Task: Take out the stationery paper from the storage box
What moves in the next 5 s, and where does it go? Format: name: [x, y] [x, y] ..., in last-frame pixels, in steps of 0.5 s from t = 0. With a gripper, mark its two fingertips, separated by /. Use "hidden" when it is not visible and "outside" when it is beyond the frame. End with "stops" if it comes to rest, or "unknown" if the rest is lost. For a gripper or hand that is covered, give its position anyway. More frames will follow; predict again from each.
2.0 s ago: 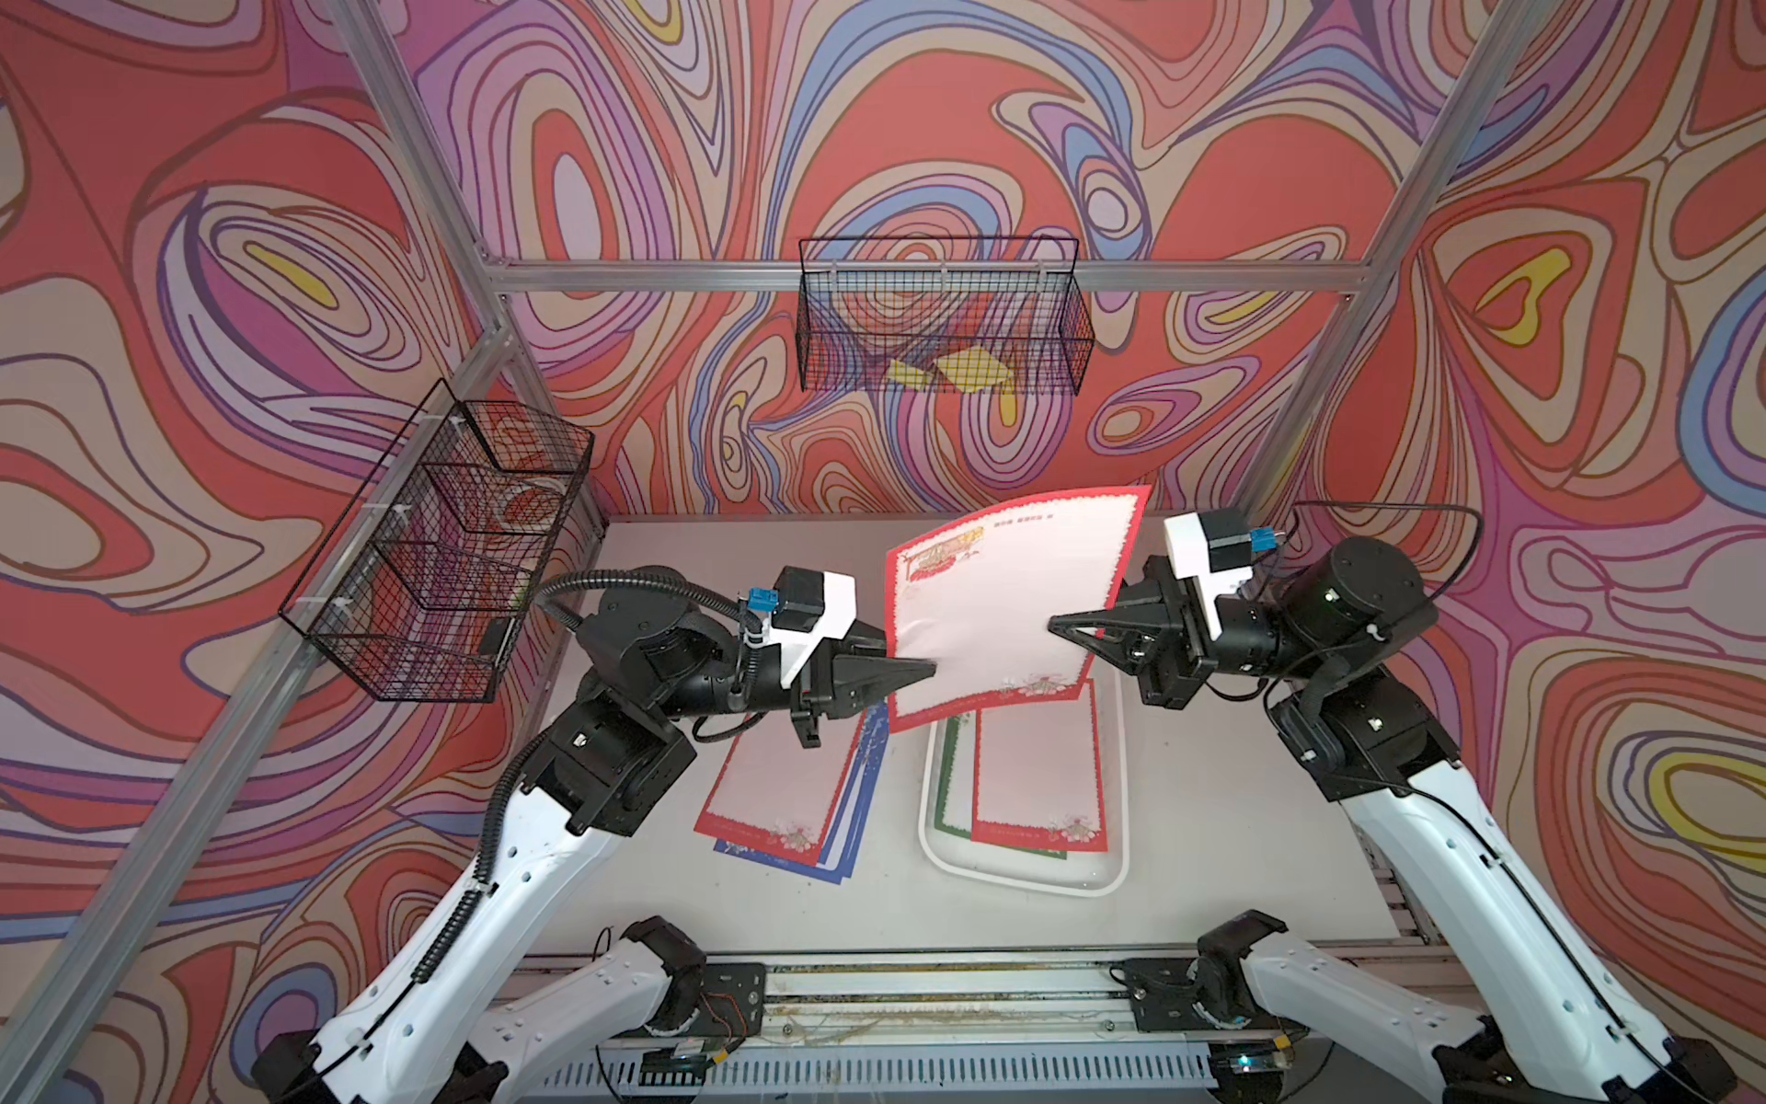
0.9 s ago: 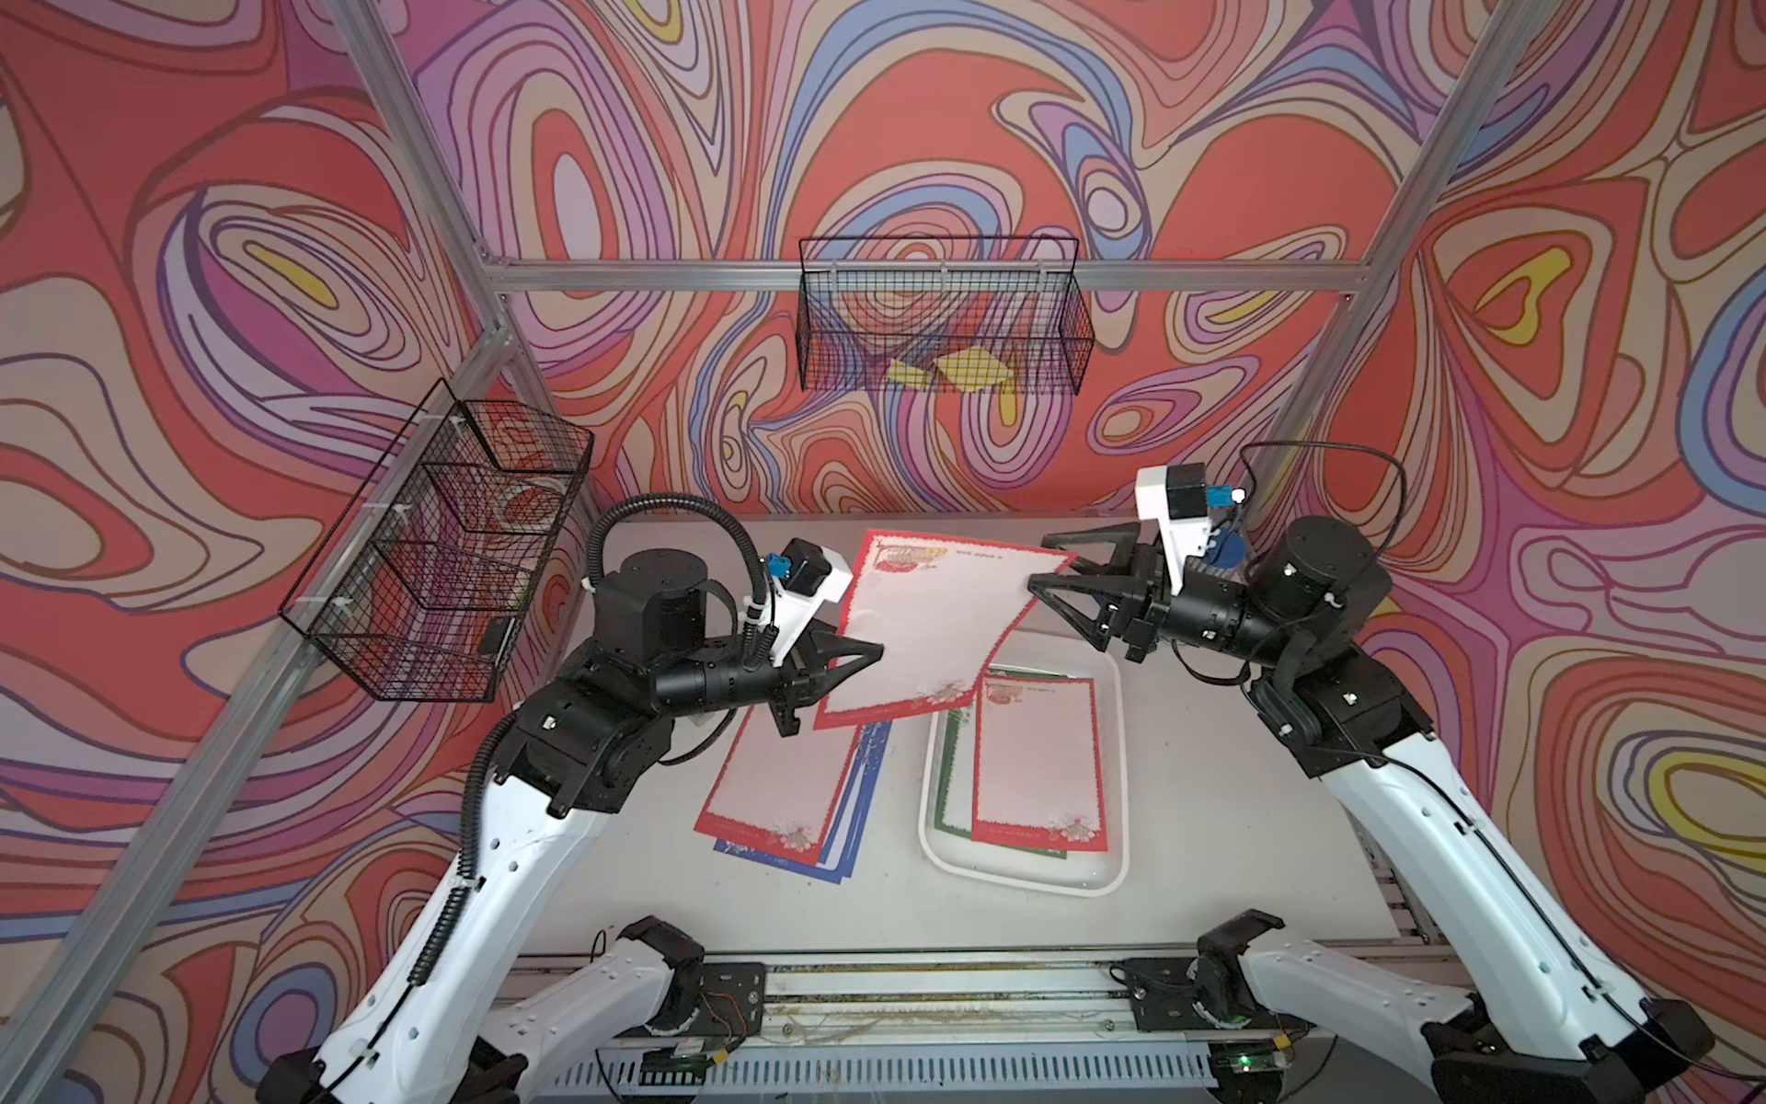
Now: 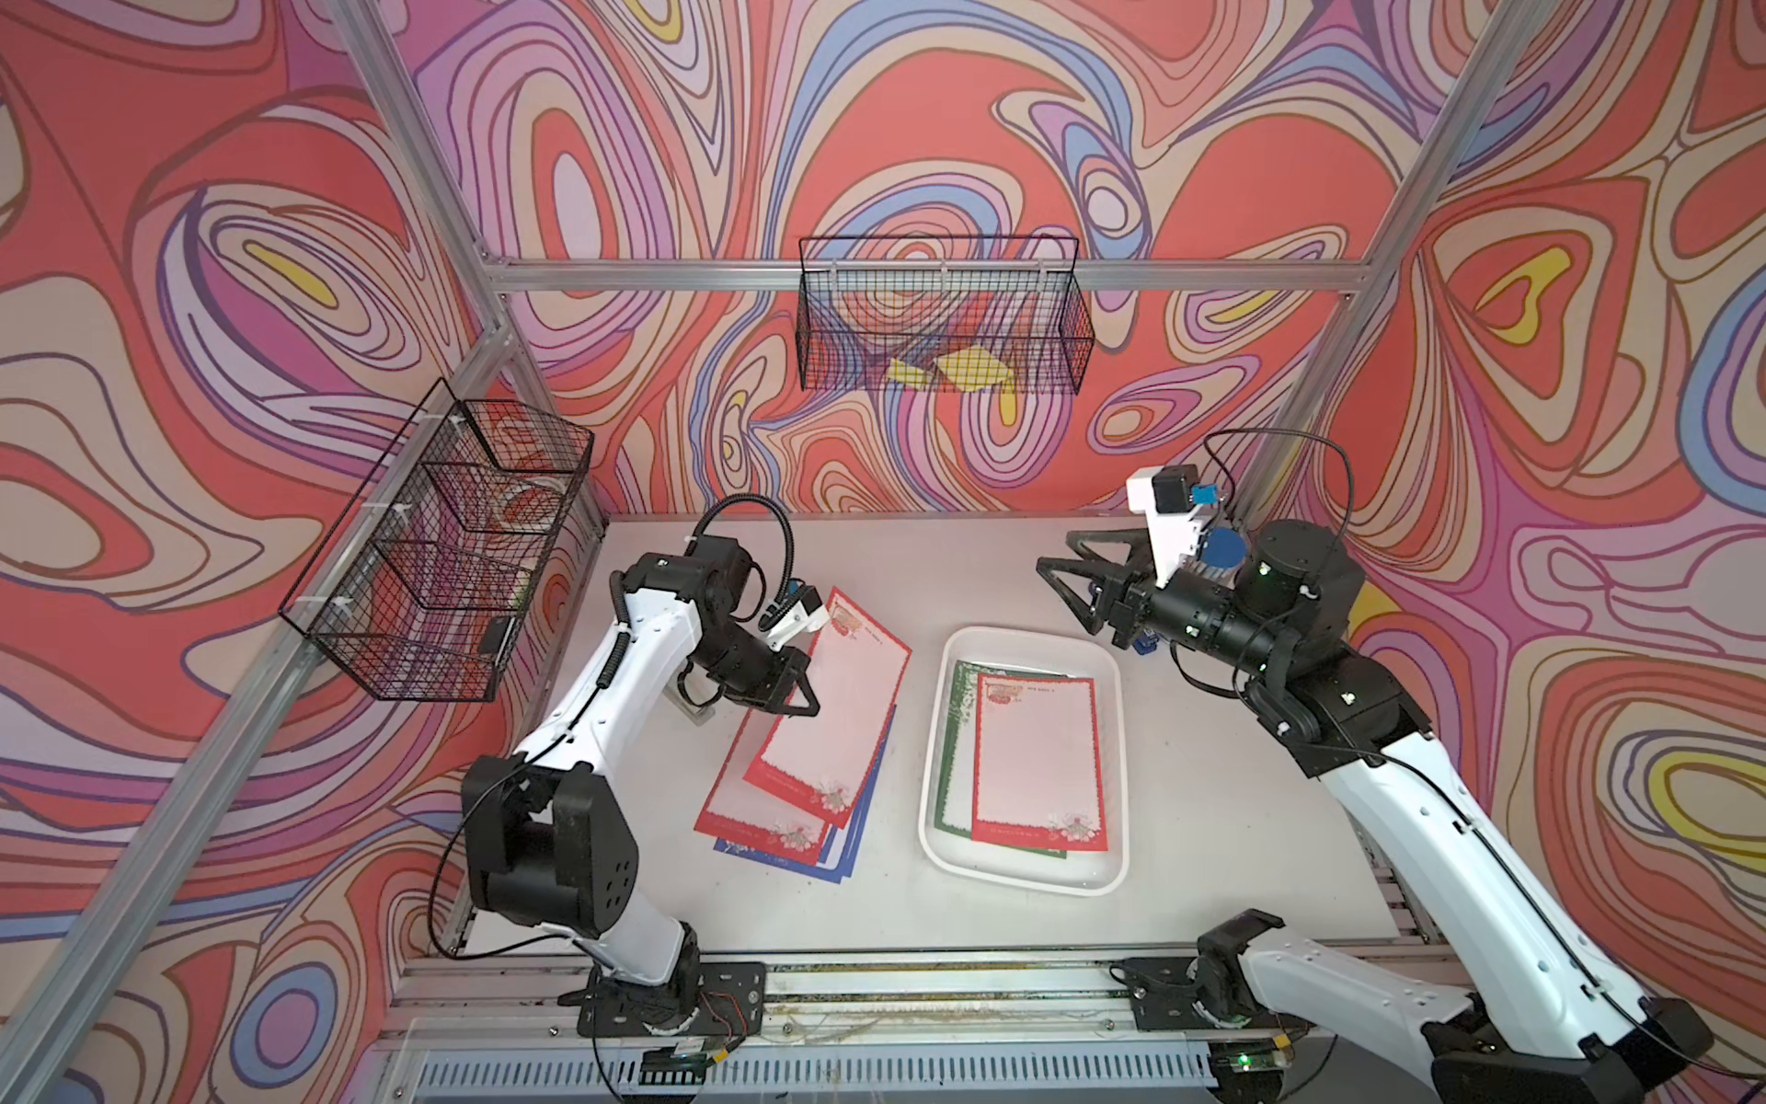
red-bordered stationery sheet: [831, 707] [807, 728] [799, 737] [795, 748] [792, 755] stops
robot's left gripper: [814, 711]/[815, 711] [801, 725]/[802, 725] [790, 733]/[791, 733] [775, 746]/[776, 746] [764, 750]/[765, 750] [724, 758]/[751, 756] [703, 702]/[734, 704] [847, 676]/[876, 689] [897, 714]/[926, 727] [908, 729]/[938, 740] [912, 726]/[942, 736]
robot's right gripper: [1039, 563]/[1066, 540] [1030, 567]/[1059, 547] [1034, 567]/[1064, 548] [1035, 568]/[1065, 548] [1031, 569]/[1062, 550] [1028, 573]/[1058, 557] [1063, 607]/[1096, 603] [1078, 699]/[1119, 704] [1060, 717]/[1105, 726] [1038, 733]/[1082, 742] [1007, 736]/[1052, 742]

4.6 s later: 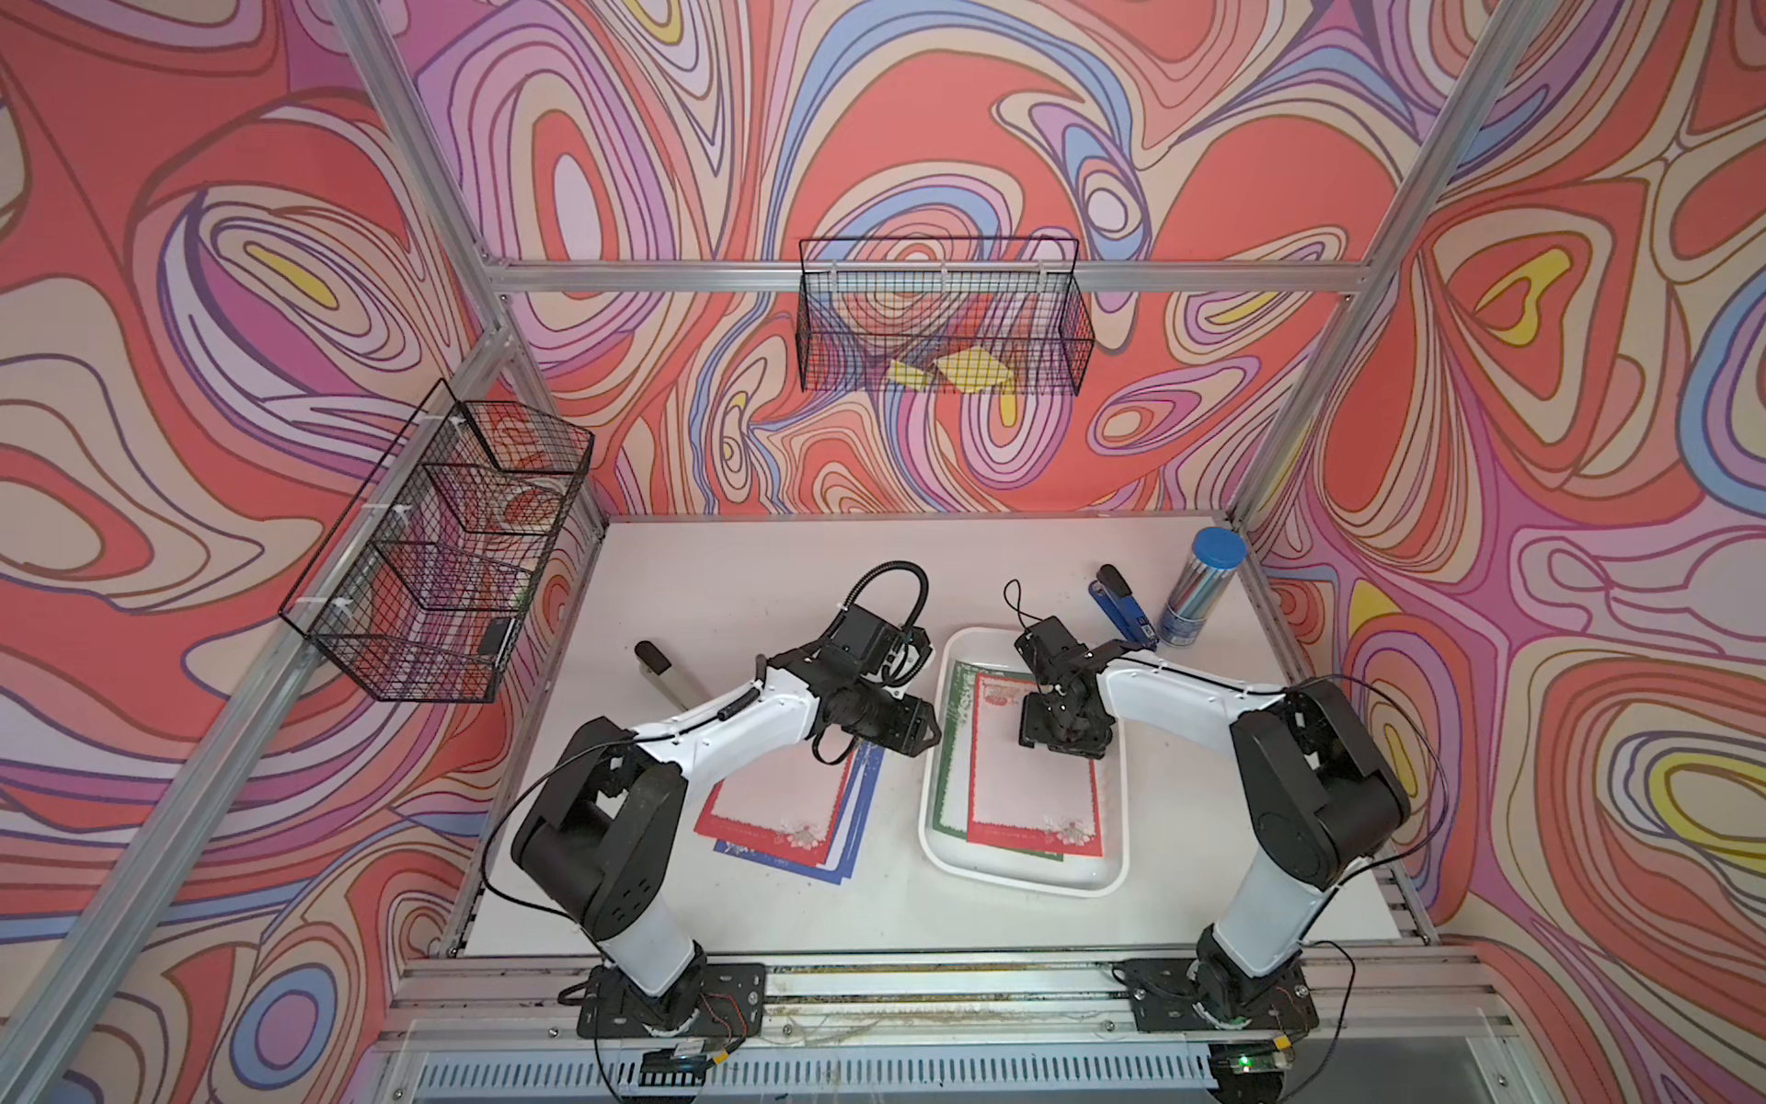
red-bordered stationery sheet: [1035, 765] [1036, 769] [1038, 773] [1038, 773] [1038, 773] [1038, 773] [1049, 778] [1056, 783] [1066, 786] stops
robot's left gripper: [910, 728]/[939, 738] [913, 728]/[942, 738] [911, 728]/[938, 737] [984, 719]/[1015, 727] [976, 743]/[1012, 749] [977, 746]/[1014, 752] [992, 753]/[1023, 755] [1001, 758]/[1012, 757] [1020, 751]/[1021, 750] [1019, 761]/[1034, 758] [1024, 768]/[1038, 765]
robot's right gripper: [1029, 738]/[1072, 746] [1014, 730]/[1062, 736] [1016, 733]/[1083, 740] [1040, 672]/[1108, 688] [1082, 696]/[1151, 714] [1088, 710]/[1153, 734] [1072, 716]/[1129, 744] stops

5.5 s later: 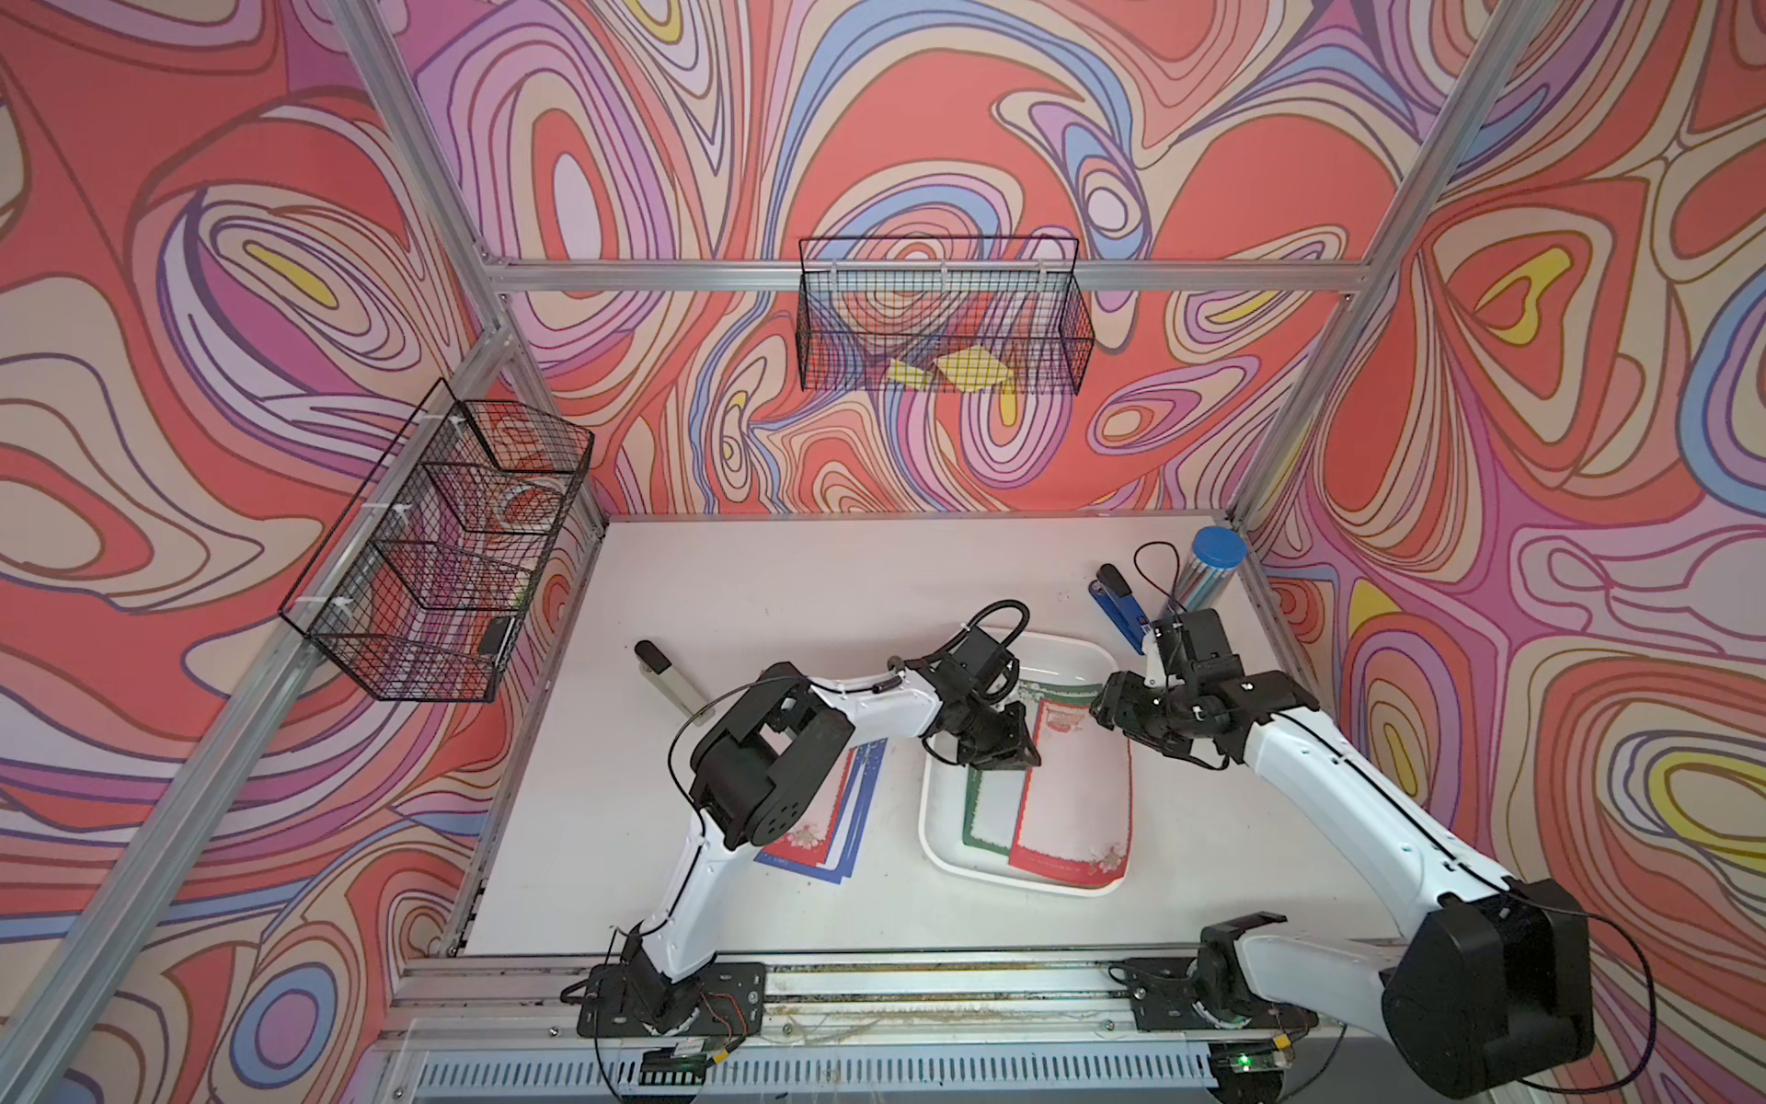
red-bordered stationery sheet: [1073, 789] [1073, 787] [1076, 773] [1098, 693] [1057, 632] [1012, 630] [992, 646] [955, 635] [895, 616] [839, 671] [808, 723]
robot's left gripper: [1029, 766]/[1041, 763] [1030, 766]/[1041, 763] [1028, 763]/[1047, 758] [986, 653]/[1015, 655] [912, 603]/[939, 635] [884, 611]/[915, 681] [907, 653]/[918, 696] [925, 673]/[926, 675] [855, 616]/[856, 617] [810, 666]/[811, 666] [778, 710]/[779, 710]
robot's right gripper: [1093, 708]/[1130, 725] [1091, 715]/[1113, 725] [1106, 722]/[1106, 723] [1124, 635]/[1124, 635] [1094, 587]/[1095, 586] [1068, 609]/[1069, 608] [1079, 620]/[1079, 619] [1069, 620]/[1068, 619] [1061, 558]/[1089, 526] [1072, 556]/[1108, 535] [1067, 560]/[1106, 544]

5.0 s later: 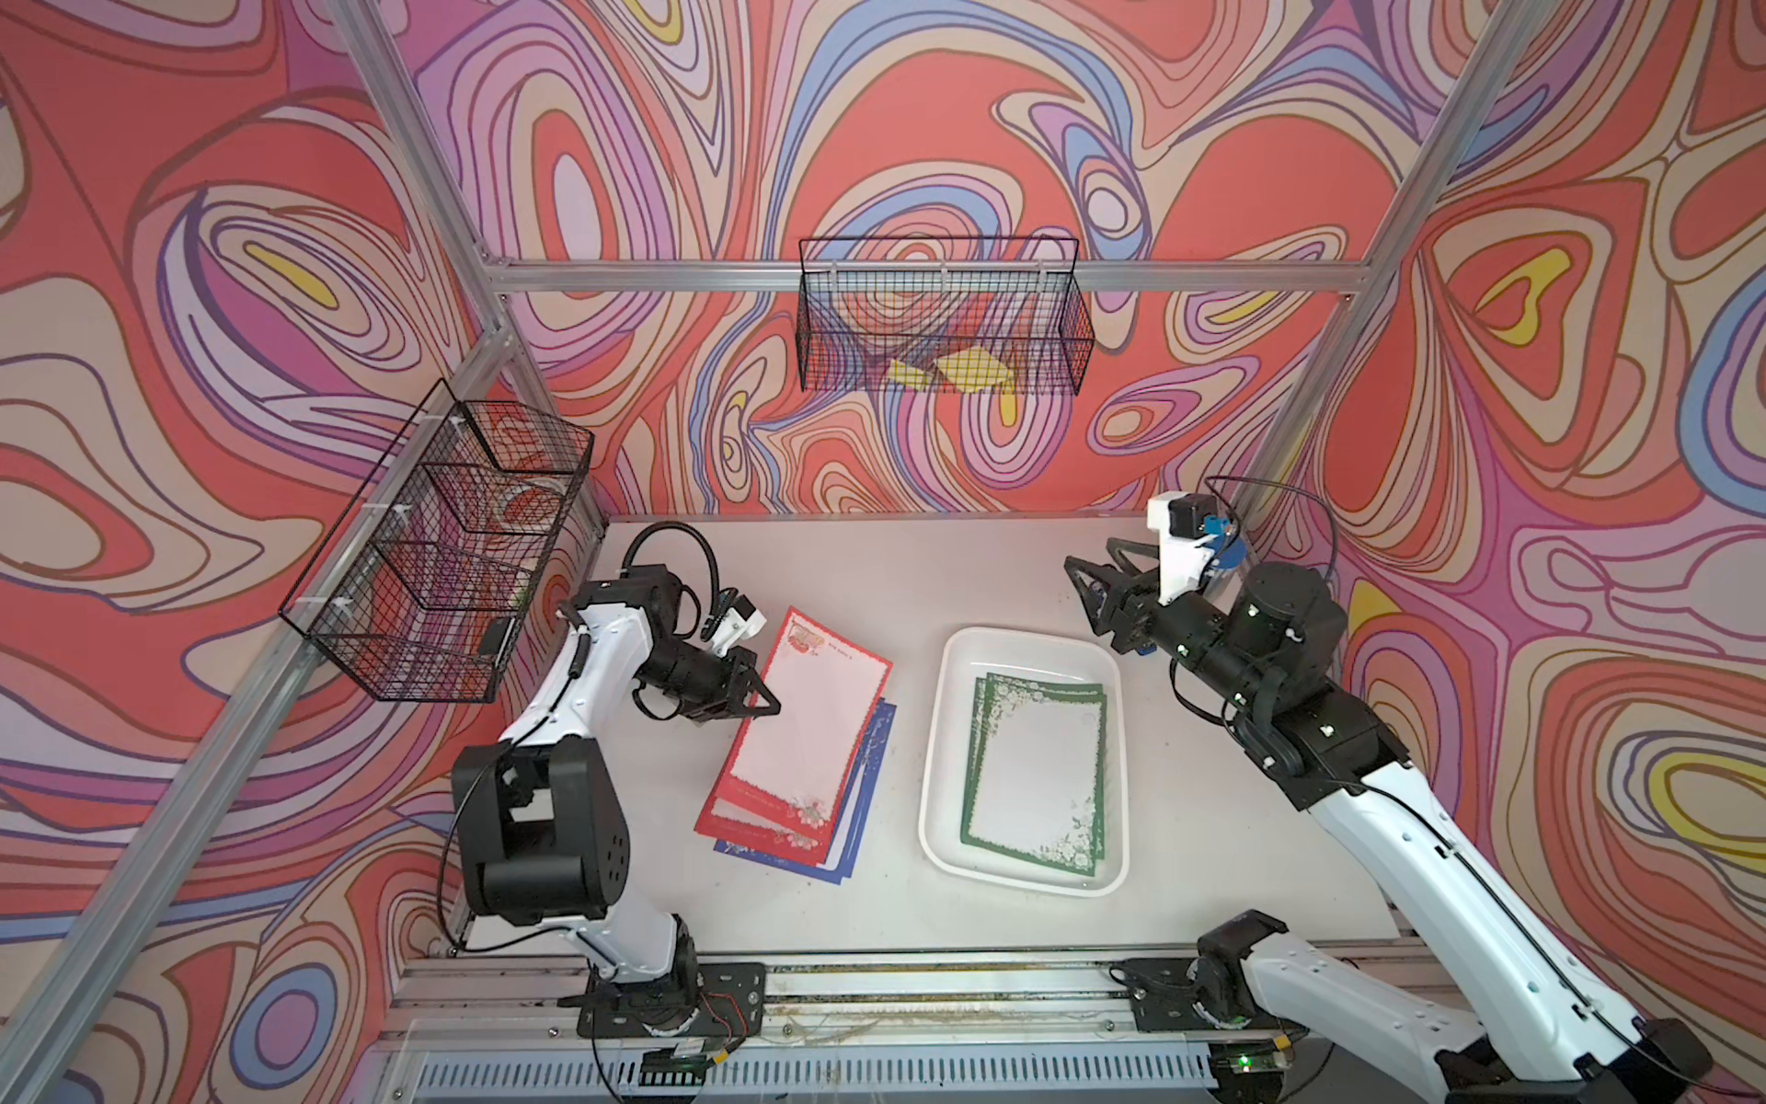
red-bordered stationery sheet: [808, 723] [799, 746] [791, 757] stops
green-bordered stationery sheet: [1038, 773] [1038, 773] [1038, 773] [1038, 773] [1038, 773] [1038, 773] [1038, 773] [1036, 773] [1016, 765] stops
robot's left gripper: [778, 710]/[779, 710] [775, 735]/[776, 735] [753, 743]/[762, 741] [717, 717]/[737, 715] [749, 667]/[772, 666] [910, 702]/[935, 704] [919, 687]/[945, 690] [919, 691]/[945, 695] [919, 692]/[944, 695] [920, 699]/[945, 702] [930, 712]/[954, 715]
robot's right gripper: [1067, 560]/[1106, 544] [1063, 575]/[1101, 559] [1058, 563]/[1094, 556] [1057, 631]/[1096, 635] [1040, 688]/[1081, 693] [1062, 662]/[1108, 668] [1060, 705]/[1102, 715] [1019, 737]/[1058, 748] [985, 732]/[1022, 745] [993, 701]/[1031, 715] [1035, 756]/[1069, 767]

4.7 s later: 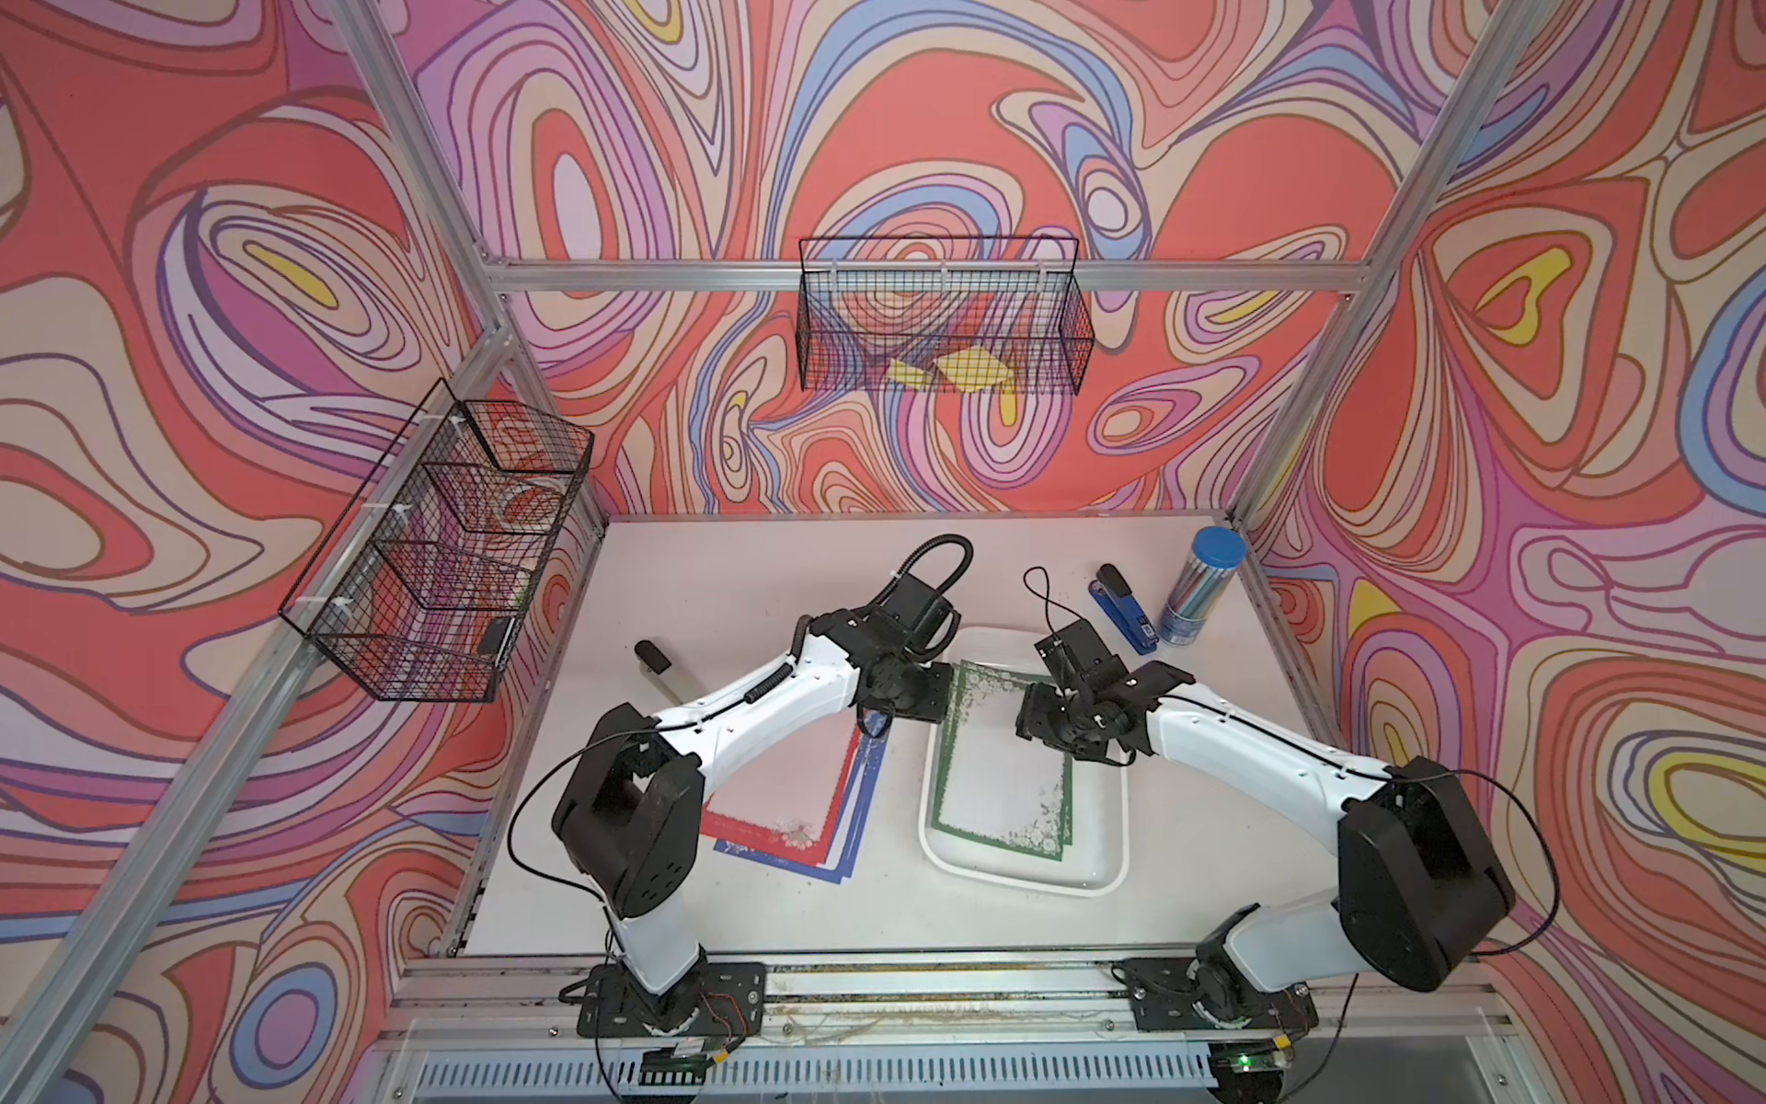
robot's right gripper: [1019, 722]/[1058, 736] [1039, 766]/[1072, 777] [1046, 776]/[1072, 785] [1047, 770]/[1078, 780] [1045, 770]/[1070, 778] [1040, 776]/[1066, 785] [1041, 775]/[1060, 783] [1040, 771]/[1054, 776] [1030, 763]/[1039, 767] [1032, 772]/[1037, 775] [1033, 753]/[1038, 756]

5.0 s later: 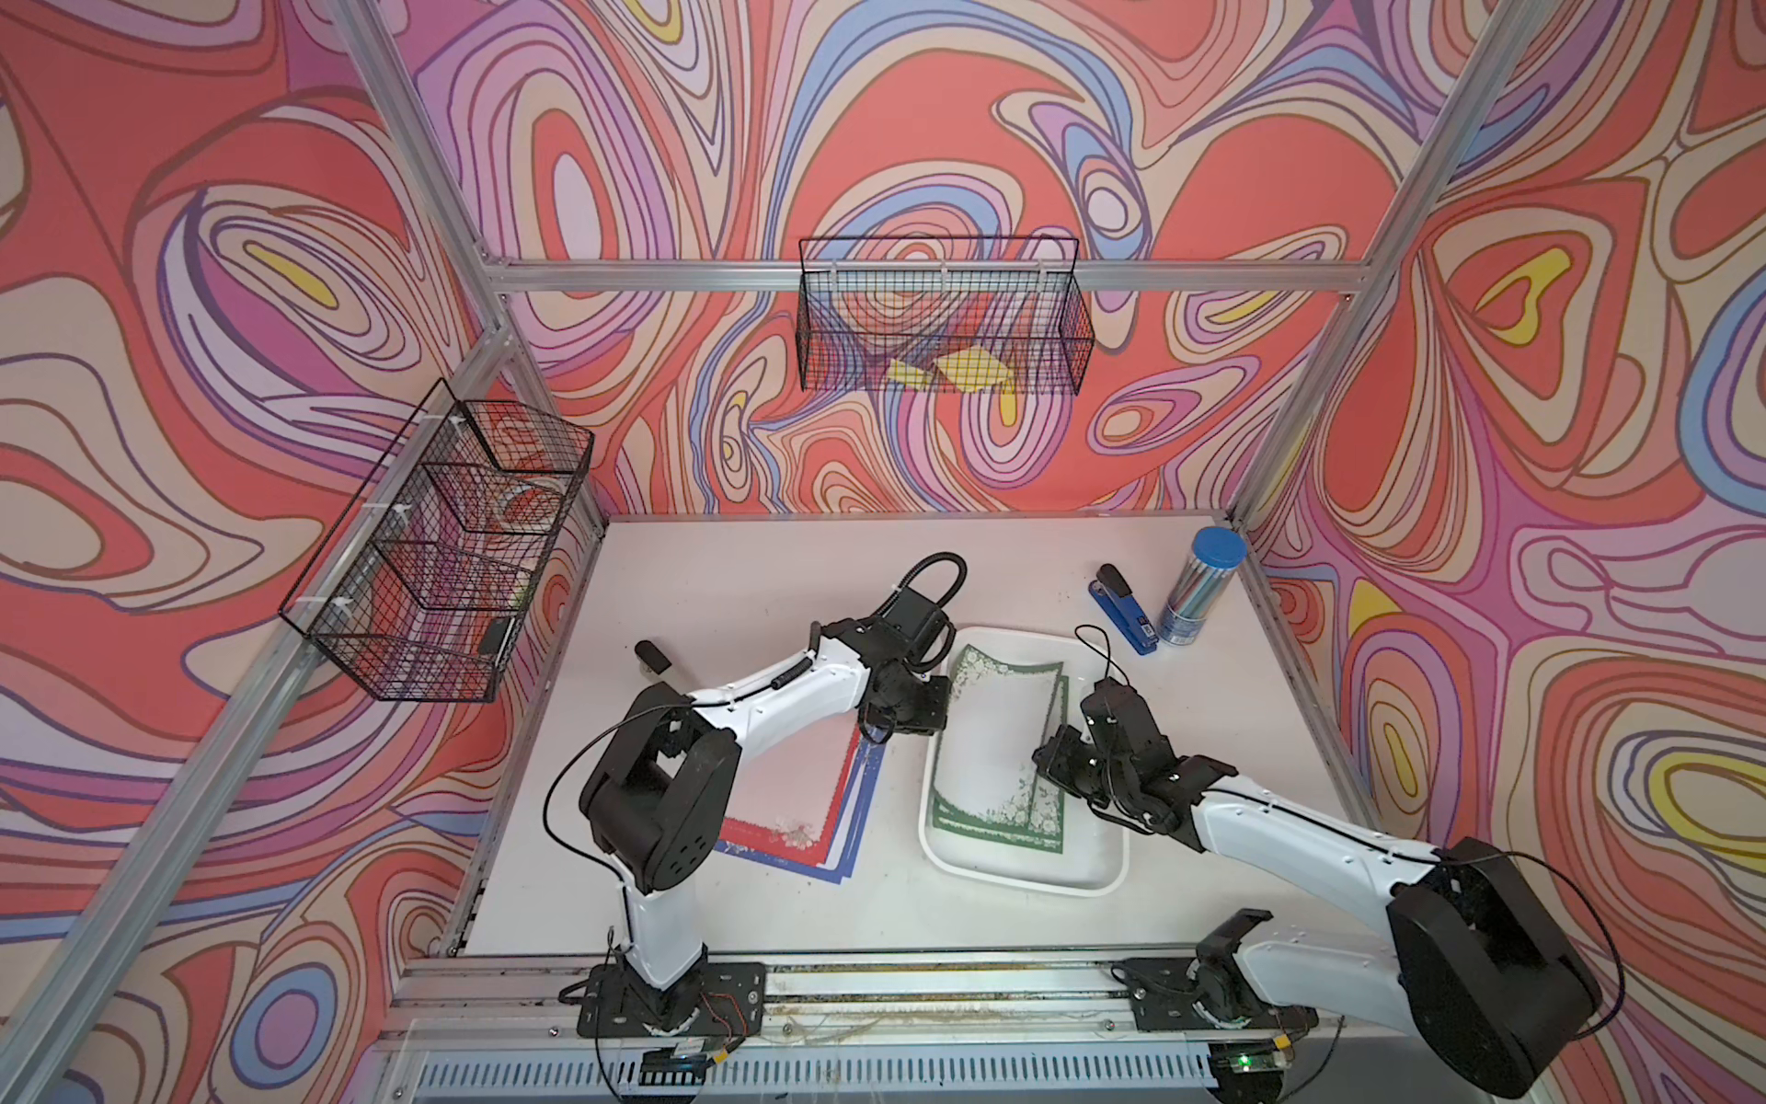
green-bordered stationery sheet: [996, 742] [996, 742] [1013, 701] [1029, 660] [1050, 593] [1027, 544] [1015, 586] [1004, 629] [971, 602] [955, 618] [866, 643]
robot's left gripper: [932, 726]/[941, 726] [934, 726]/[942, 727] [926, 723]/[943, 724] [903, 625]/[925, 629] [876, 594]/[924, 615] [936, 595]/[970, 642] [927, 618]/[944, 674] [934, 656]/[936, 671] [935, 660]/[935, 663] [900, 635]/[901, 637] [829, 665]/[831, 666]
robot's right gripper: [1034, 753]/[1038, 756] [1020, 749]/[1030, 756] [1028, 742]/[1028, 742] [1058, 660]/[1058, 660] [1101, 595]/[1102, 595] [1106, 588]/[1107, 588] [1101, 623]/[1101, 622] [1098, 638]/[1099, 637] [1059, 638]/[1059, 637] [1051, 617]/[1077, 570] [1040, 592]/[1075, 557]

